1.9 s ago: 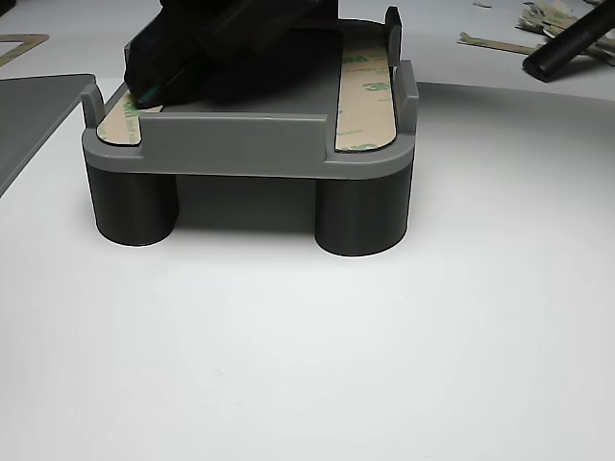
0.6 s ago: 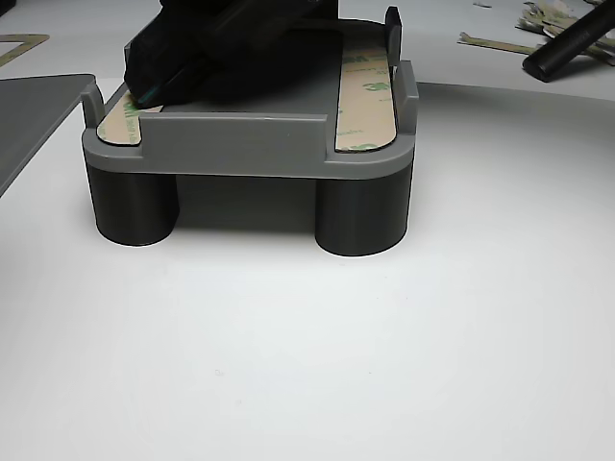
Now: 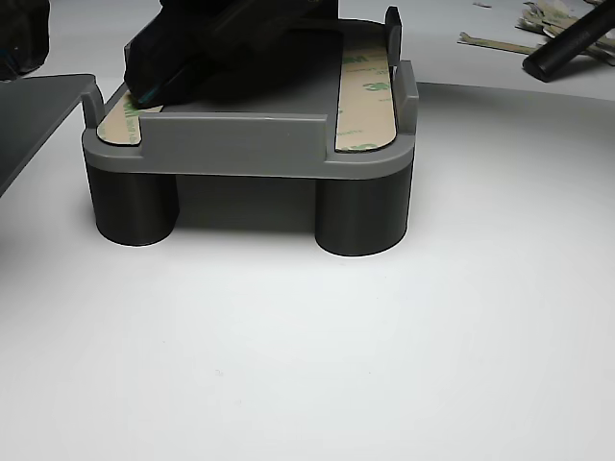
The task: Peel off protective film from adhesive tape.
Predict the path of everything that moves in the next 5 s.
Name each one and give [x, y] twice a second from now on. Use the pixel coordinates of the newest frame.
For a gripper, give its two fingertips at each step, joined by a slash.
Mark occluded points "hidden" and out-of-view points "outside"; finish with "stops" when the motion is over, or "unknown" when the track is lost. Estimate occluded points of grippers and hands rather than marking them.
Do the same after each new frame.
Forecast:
left gripper: [15, 78]/[29, 71] [52, 128]/[67, 121] [69, 142]/[84, 134] [80, 148]/[95, 139] [92, 153]/[105, 144] [94, 159]/[107, 150] [93, 166]/[107, 155] [92, 172]/[107, 161] [92, 173]/[107, 161] [94, 171]/[108, 159] [97, 170]/[110, 158]

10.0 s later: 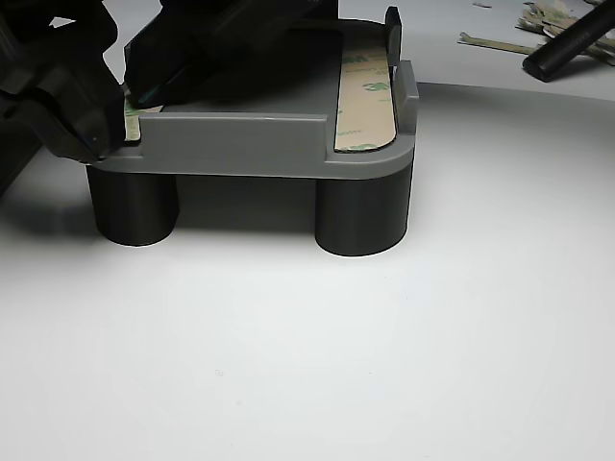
left gripper: [100, 160]/[114, 150] [98, 160]/[112, 150] [97, 160]/[110, 150] [98, 156]/[111, 146] [101, 149]/[114, 139] [102, 143]/[116, 134] [101, 141]/[115, 131] [99, 139]/[114, 129] [104, 135]/[117, 126] [103, 140]/[117, 130] [101, 146]/[115, 136]

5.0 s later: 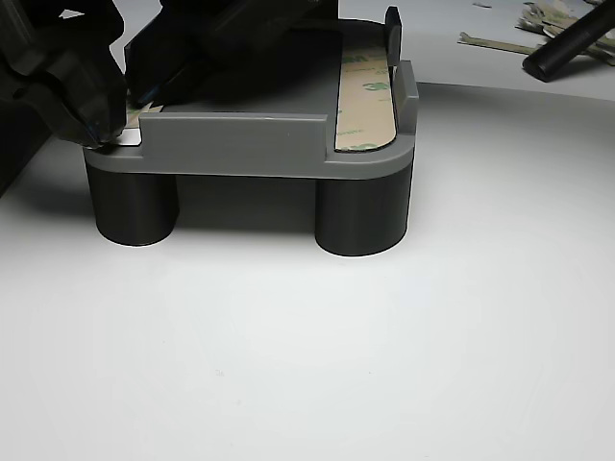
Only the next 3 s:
left gripper: [101, 146]/[115, 136] [96, 146]/[110, 136] [91, 145]/[105, 136] [61, 90]/[73, 82] [31, 35]/[41, 28] outside outside

